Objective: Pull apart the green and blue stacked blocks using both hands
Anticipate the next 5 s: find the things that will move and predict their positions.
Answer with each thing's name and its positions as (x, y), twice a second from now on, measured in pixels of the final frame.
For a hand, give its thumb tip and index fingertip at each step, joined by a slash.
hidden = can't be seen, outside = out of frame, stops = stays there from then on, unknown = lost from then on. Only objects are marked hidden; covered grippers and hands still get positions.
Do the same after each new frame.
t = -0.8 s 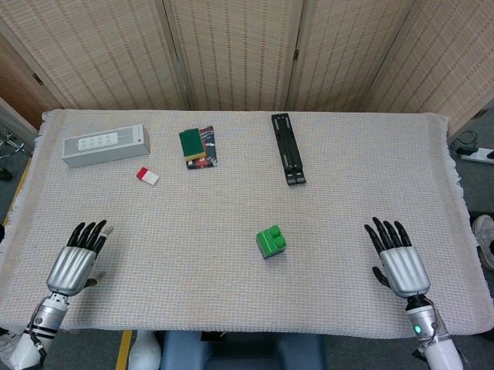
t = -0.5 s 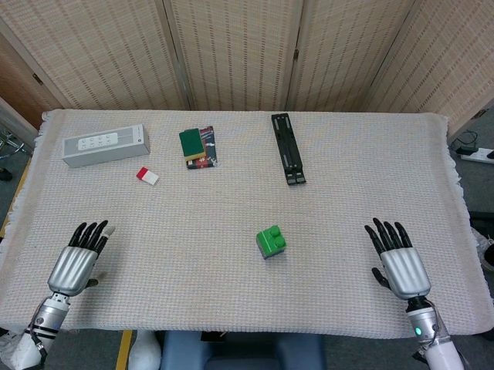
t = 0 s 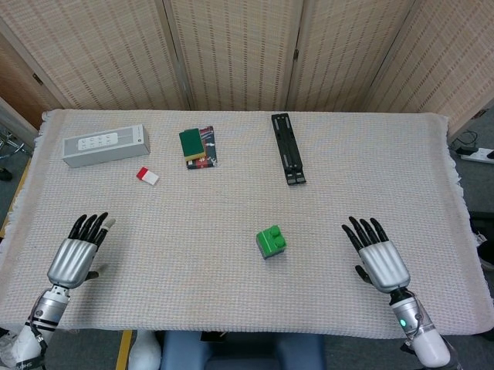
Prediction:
green block: (271, 240) (271, 240) (271, 240) (271, 240) (271, 240) (269, 240) (266, 238) (260, 234) (244, 233) (223, 235) (208, 240)
blue block: (269, 246) (269, 246) (269, 246) (269, 246) (269, 246) (267, 245) (263, 242) (254, 237) (235, 236) (213, 240) (198, 244)
left robot hand: (107, 267)/(114, 220) (97, 264)/(104, 215) (91, 262)/(98, 210) (90, 261)/(96, 208) (90, 256)/(93, 206) (90, 255)/(93, 206) (91, 258)/(94, 207) (96, 261)/(100, 210) (126, 263)/(131, 214) (157, 269)/(163, 221) (180, 272)/(188, 226)
right robot hand: (357, 267)/(343, 225) (308, 256)/(284, 219) (281, 255)/(255, 220) (278, 255)/(253, 220) (277, 254)/(256, 223) (275, 253)/(258, 227) (271, 251)/(256, 226) (264, 246)/(251, 222) (248, 245)/(235, 220) (227, 249)/(214, 222) (212, 253)/(198, 226)

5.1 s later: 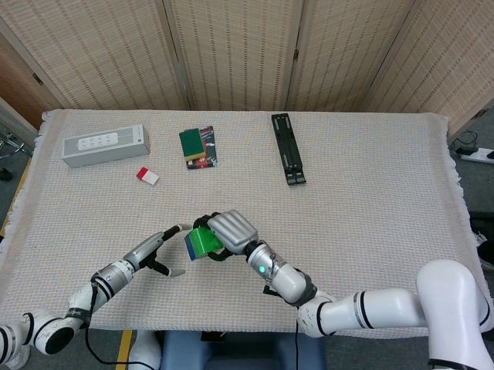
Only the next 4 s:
green block: (206, 240) (201, 244) (202, 243) (203, 241) (210, 232) (243, 227) (273, 232) (280, 243) (277, 251)
blue block: (195, 245) (191, 249) (192, 248) (189, 245) (186, 237) (160, 225) (126, 222) (113, 227) (120, 229)
left robot hand: (184, 271)/(192, 227) (197, 272)/(200, 227) (198, 268)/(198, 227) (196, 263)/(194, 225) (190, 255)/(190, 219) (163, 243)/(162, 205) (127, 240)/(127, 202) (111, 241)/(114, 200) (116, 239)/(120, 193)
right robot hand: (209, 254)/(195, 227) (205, 258)/(191, 230) (205, 257)/(191, 228) (206, 254)/(193, 227) (211, 247)/(198, 218) (245, 242)/(232, 213) (276, 246)/(263, 219) (287, 249)/(270, 219) (288, 249)/(264, 211)

